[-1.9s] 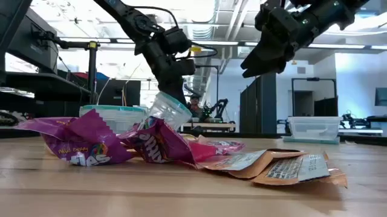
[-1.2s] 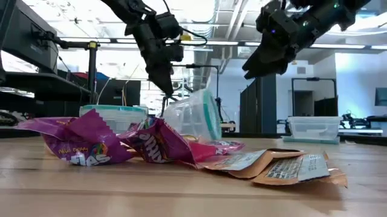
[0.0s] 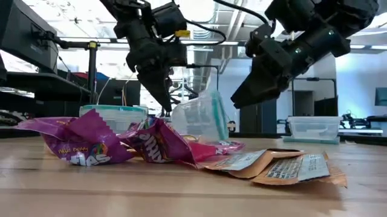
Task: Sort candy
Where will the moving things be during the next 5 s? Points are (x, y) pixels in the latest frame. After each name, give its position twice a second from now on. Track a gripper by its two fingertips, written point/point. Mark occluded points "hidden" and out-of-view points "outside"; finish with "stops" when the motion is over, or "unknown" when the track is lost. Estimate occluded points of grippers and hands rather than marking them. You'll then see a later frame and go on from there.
round clear container with teal lid: (201, 118) (206, 118) (216, 119) (215, 119) (213, 119) (214, 116) (216, 114) (223, 119) stops
left gripper: (171, 112)/(167, 111) (183, 111)/(180, 111) (188, 122)/(185, 122) (187, 115)/(184, 115) (187, 108)/(184, 107) (189, 115)/(186, 115) (192, 120)/(189, 120) (200, 117)/(197, 117) (216, 74)/(213, 76) (227, 93)/(224, 94) (232, 92)/(216, 95)
right gripper: (231, 99)/(235, 107) (230, 100)/(235, 108) (231, 101)/(236, 108) (233, 104)/(238, 111) (235, 107)/(239, 113) (231, 101)/(235, 108) (225, 95)/(229, 101) (219, 81)/(223, 88) (243, 75)/(245, 83) (258, 100)/(260, 106) (258, 114)/(260, 119)

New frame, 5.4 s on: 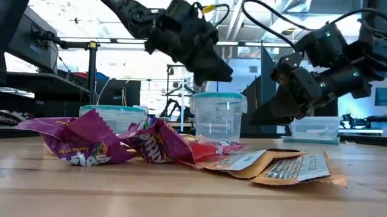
round clear container with teal lid: (218, 119) (218, 119) (215, 115) (212, 116) (214, 118) (217, 118) (221, 118) (228, 118) (236, 119) (245, 119) (244, 118)
left gripper: (232, 79)/(198, 85) (234, 87)/(208, 93) (235, 89)/(211, 95) (228, 78)/(198, 78) (227, 76)/(197, 73) (231, 84)/(206, 83) (236, 93)/(214, 93) (236, 101)/(219, 102) (233, 108)/(222, 109) (230, 115)/(224, 116) (230, 110)/(221, 111)
right gripper: (250, 119)/(250, 124) (249, 118)/(250, 123) (249, 118)/(249, 123) (251, 119)/(251, 124) (251, 118)/(252, 122) (248, 115)/(251, 118) (245, 113)/(250, 114) (244, 108)/(251, 112) (244, 102)/(255, 110) (243, 96)/(259, 107) (248, 99)/(261, 109)

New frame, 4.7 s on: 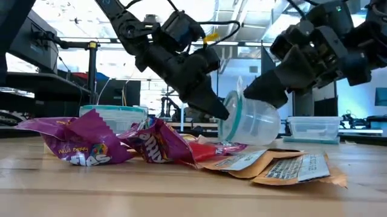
round clear container with teal lid: (249, 119) (241, 117) (234, 115) (229, 112) (211, 116) (206, 118) (197, 115) (206, 114) (221, 117) (213, 119) (213, 119)
left gripper: (229, 118)/(225, 119) (230, 105)/(218, 106) (232, 92)/(210, 92) (238, 82)/(203, 86) (240, 78)/(202, 82) (189, 62)/(161, 57) (187, 91)/(153, 88) (207, 90)/(174, 90) (211, 88)/(177, 87) (210, 91)/(177, 87) (208, 93)/(199, 93)
right gripper: (243, 93)/(260, 107) (252, 103)/(262, 111) (260, 112)/(264, 115) (250, 129)/(253, 131) (253, 142)/(256, 144) (236, 89)/(236, 93) (221, 113)/(224, 116) (220, 135)/(224, 137) (241, 123)/(244, 126) (250, 94)/(253, 96) (231, 90)/(232, 95)

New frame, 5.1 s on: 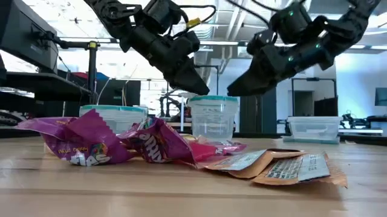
round clear container with teal lid: (213, 119) (212, 119) (211, 119) (210, 119) (214, 119) (211, 119) (212, 119) (216, 119) stops
left gripper: (207, 93)/(203, 95) (207, 93)/(203, 95) (206, 93)/(202, 95) (213, 96)/(209, 98) (219, 98)/(214, 99) (220, 98)/(216, 99) (222, 99)/(216, 99) (225, 99)/(217, 99) (229, 99)/(218, 99) (212, 90)/(205, 91) (196, 106)/(191, 107)
right gripper: (227, 89)/(228, 95) (234, 86)/(234, 92) (241, 82)/(240, 89) (253, 96)/(252, 101) (242, 105)/(240, 112) (226, 112)/(226, 109) (224, 110)/(227, 105) (231, 104)/(237, 102) (238, 97)/(247, 99) (250, 104)/(254, 107) (245, 116)/(245, 116)

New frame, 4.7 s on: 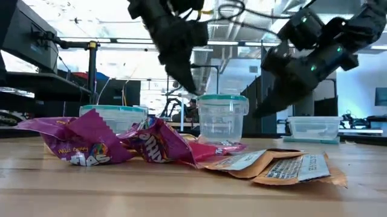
round clear container with teal lid: (221, 119) (216, 120) (220, 121) (223, 121) (225, 122) (225, 122) (227, 121) stops
left gripper: (196, 93)/(193, 93) (195, 115)/(190, 116) (200, 103)/(195, 104) (205, 90)/(201, 92) (212, 83)/(208, 85) (226, 98)/(222, 99) (229, 98)/(225, 101) (233, 99)/(227, 102) (235, 99)/(229, 102) (237, 100)/(231, 102) (239, 100)/(234, 102)
right gripper: (253, 114)/(255, 118) (239, 118)/(238, 115) (243, 118)/(240, 115) (247, 118)/(242, 116) (248, 119)/(241, 116) (233, 125)/(233, 119) (235, 122)/(234, 115) (237, 118)/(236, 111) (238, 117)/(236, 109) (239, 117)/(237, 110) (240, 120)/(239, 112)

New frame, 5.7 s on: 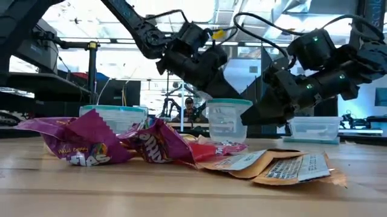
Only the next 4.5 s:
round clear container with teal lid: (228, 121) (229, 121) (233, 121) (227, 119) (228, 120) (235, 121) (248, 121) (250, 121) (247, 121) (244, 120)
left gripper: (243, 101)/(238, 102) (243, 101)/(238, 102) (233, 101)/(224, 103) (241, 87)/(234, 88) (208, 89)/(204, 90) (204, 107)/(200, 108) (199, 107)/(196, 107) (218, 69)/(214, 71) (239, 86)/(235, 89) (246, 95)/(241, 97)
right gripper: (242, 124)/(241, 116) (244, 122)/(242, 115) (244, 105)/(250, 103) (247, 86)/(253, 89) (242, 89)/(245, 94) (242, 93)/(246, 98) (252, 80)/(255, 83) (280, 98)/(282, 100) (278, 118)/(280, 124) (267, 105)/(272, 111)

